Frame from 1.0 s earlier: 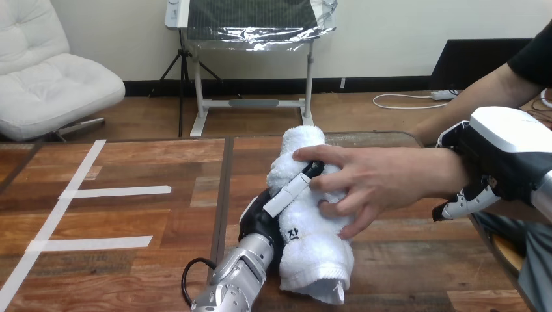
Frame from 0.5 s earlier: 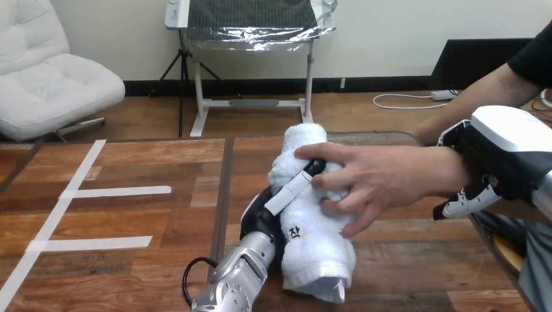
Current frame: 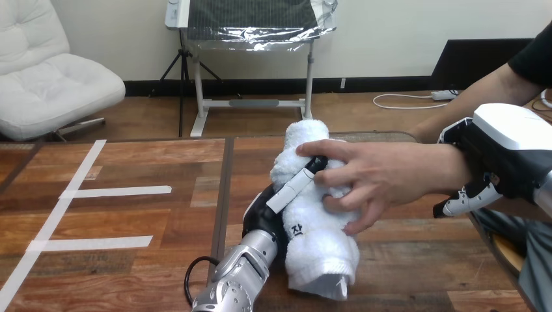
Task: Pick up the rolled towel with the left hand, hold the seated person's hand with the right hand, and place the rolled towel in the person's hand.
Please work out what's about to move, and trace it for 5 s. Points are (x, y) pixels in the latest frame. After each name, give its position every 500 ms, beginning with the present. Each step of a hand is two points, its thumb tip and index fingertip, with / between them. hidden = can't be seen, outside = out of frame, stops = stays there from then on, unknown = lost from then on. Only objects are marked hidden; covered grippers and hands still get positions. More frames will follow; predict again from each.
white rolled towel: (315, 209) (320, 204) (324, 200) (327, 196) (329, 194) (331, 190) (334, 170) (333, 161) (332, 152) (328, 146) (321, 144)
left robot hand: (323, 159)/(322, 158) (322, 153)/(325, 153) (321, 147)/(326, 148) (320, 142)/(327, 144) (320, 140)/(328, 141) (317, 136)/(327, 137) (319, 120)/(324, 117) (308, 119)/(311, 111) (297, 119)/(298, 105) (283, 124)/(285, 102) (266, 137)/(270, 106)
right robot hand: (434, 212)/(437, 149) (433, 210)/(432, 146) (435, 211)/(433, 145) (437, 211)/(433, 144) (440, 210)/(435, 143) (442, 209)/(437, 141) (436, 203)/(436, 129) (421, 192)/(427, 112) (406, 181)/(418, 95) (395, 171)/(412, 83) (390, 163)/(409, 78)
human hand: (341, 155)/(297, 150) (345, 149)/(303, 143) (347, 144)/(305, 138) (349, 140)/(307, 133) (349, 138)/(308, 131) (350, 134)/(309, 128) (354, 117)/(313, 109) (354, 109)/(314, 99) (355, 101)/(315, 89) (354, 93)/(316, 79) (349, 85)/(316, 68)

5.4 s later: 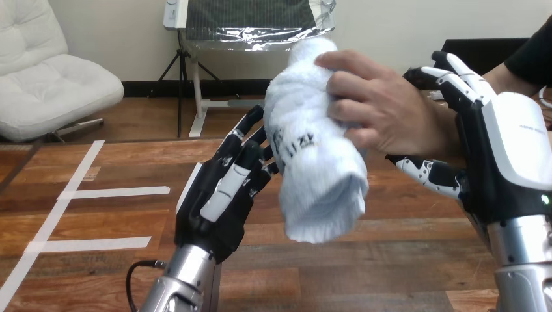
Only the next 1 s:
white rolled towel: (315, 142) (319, 149) (323, 156)
left robot hand: (253, 147)/(259, 109) (242, 151)/(245, 113) (232, 155)/(231, 117)
right robot hand: (386, 156)/(406, 75) (387, 163)/(409, 80) (387, 171)/(411, 84)
human hand: (346, 78)/(316, 60) (347, 85)/(322, 71) (348, 92)/(329, 81)

